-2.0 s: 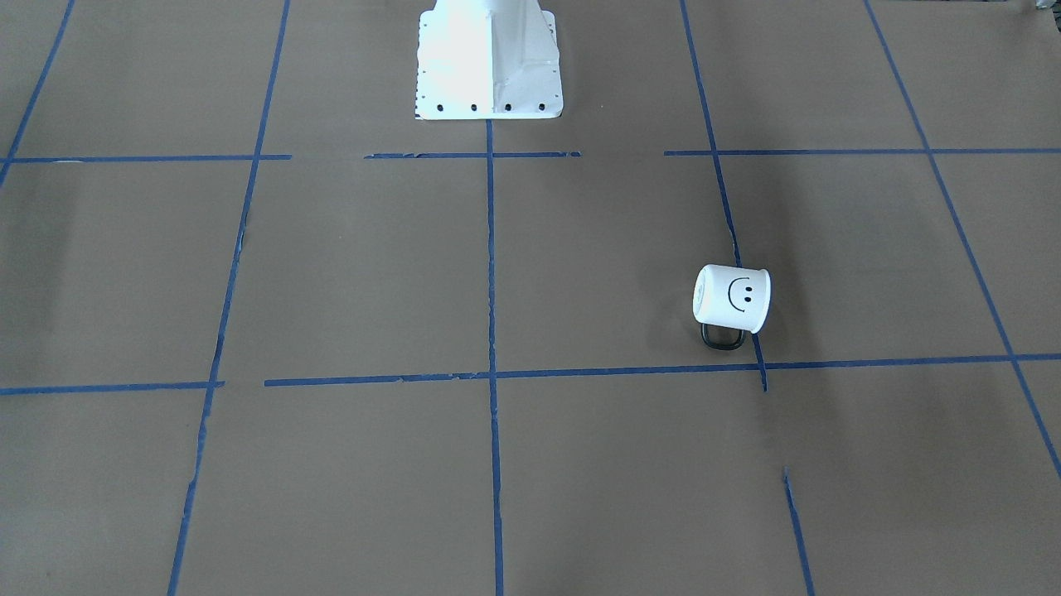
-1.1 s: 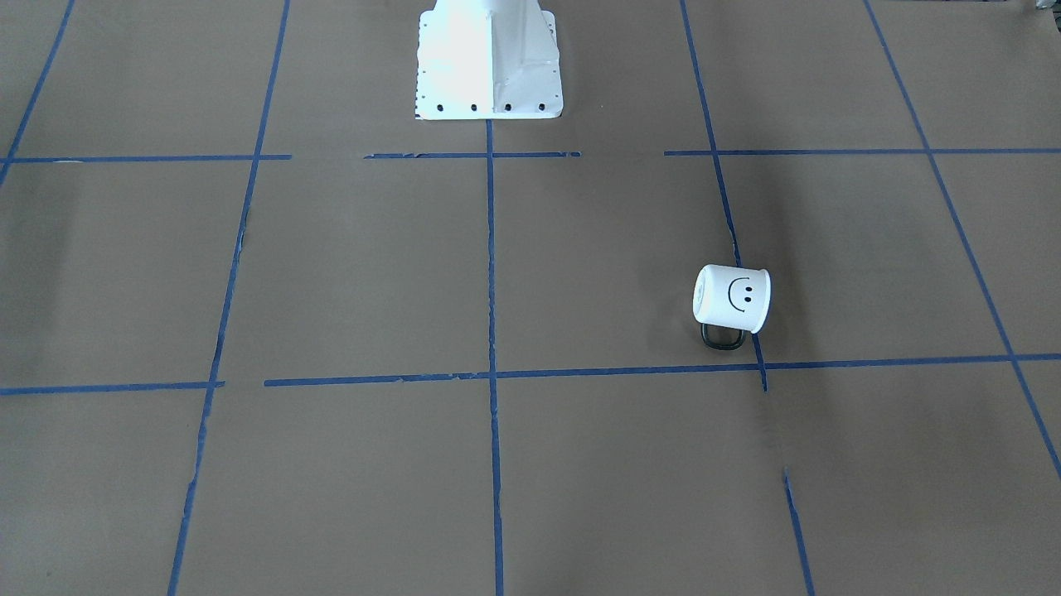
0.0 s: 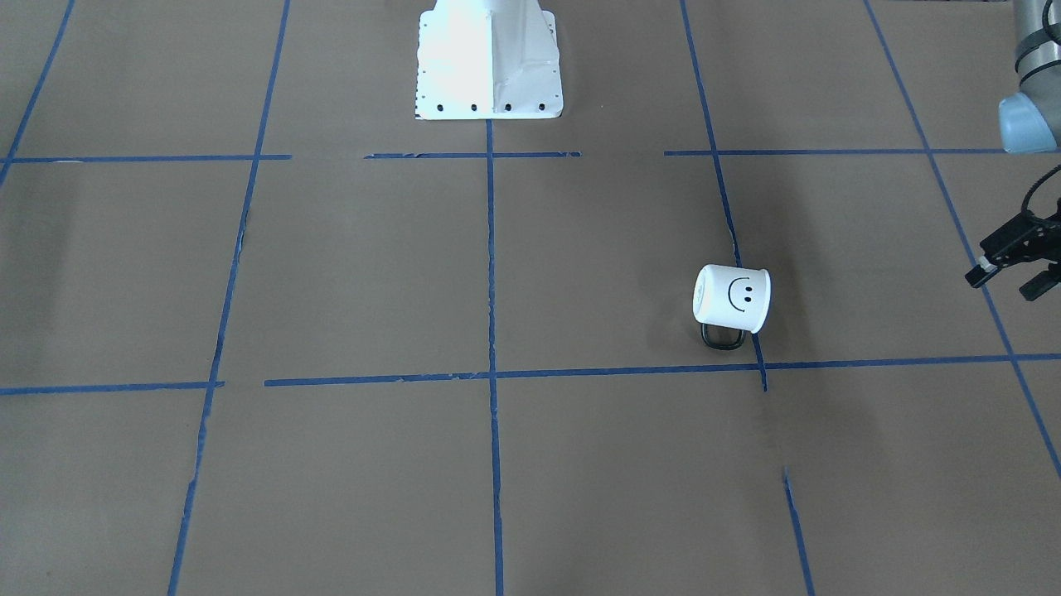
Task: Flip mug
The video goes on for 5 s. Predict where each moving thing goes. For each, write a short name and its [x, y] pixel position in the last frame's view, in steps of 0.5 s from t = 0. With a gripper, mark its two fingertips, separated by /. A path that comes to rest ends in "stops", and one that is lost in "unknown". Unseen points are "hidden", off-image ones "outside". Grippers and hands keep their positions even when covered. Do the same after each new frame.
white smiley mug with black handle: [731, 301] [731, 301] [731, 301] [731, 301] [731, 301] [731, 301] [731, 301] [726, 299] [720, 296] [714, 289] [684, 284]
robot's left gripper: [1024, 296]/[973, 283] [934, 295]/[896, 278] [867, 295]/[837, 277] [797, 302]/[772, 285] [769, 301]/[744, 285] [758, 300]/[732, 284] [748, 300]/[726, 286] [738, 299]/[726, 292] [726, 295]/[717, 289] [708, 285]/[706, 283] [688, 276]/[686, 275]

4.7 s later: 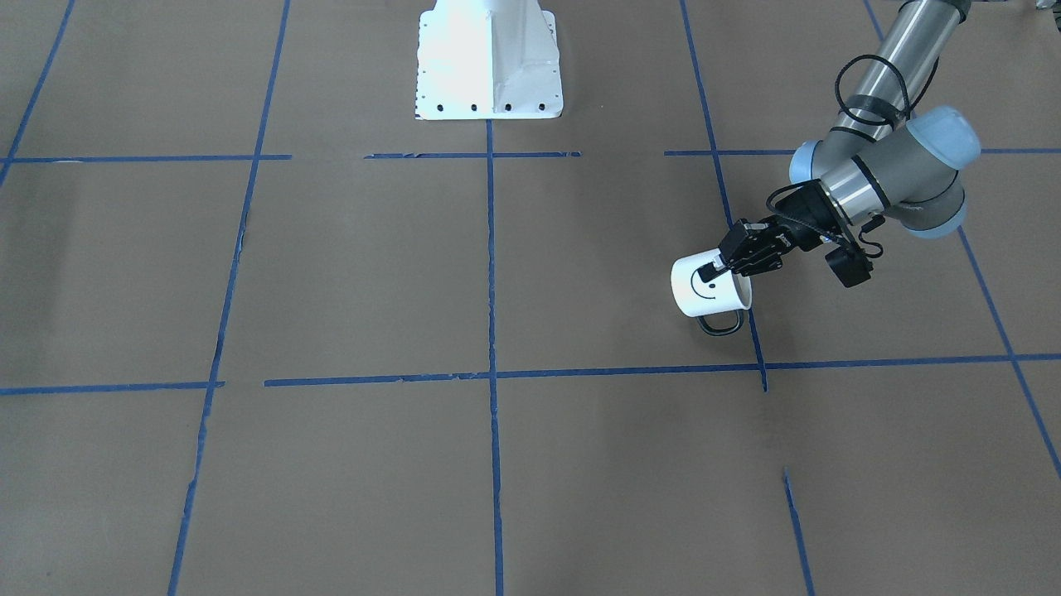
white smiley mug with black handle: [711, 286] [670, 283] [628, 279] [573, 274] [515, 268] [507, 264] [499, 261] [496, 259] stops
robot's left gripper: [701, 280]/[700, 279] [676, 276]/[674, 275] [619, 276]/[617, 275] [551, 280]/[547, 280] [483, 270]/[479, 270] [462, 274]/[458, 274] [469, 272]/[465, 272] [469, 269]/[465, 270] [472, 265]/[457, 267] [488, 253]/[429, 259] [509, 237]/[444, 238]

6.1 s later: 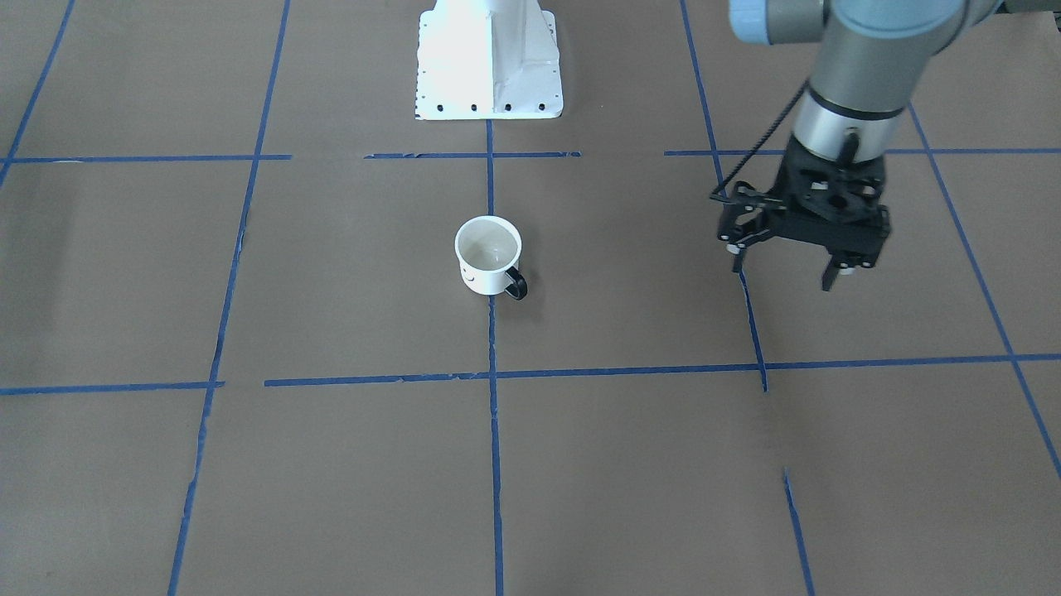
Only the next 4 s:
robot's left gripper: [816, 285]/[735, 268] [1027, 299]/[940, 276] outside/[1019, 286] outside outside outside stops

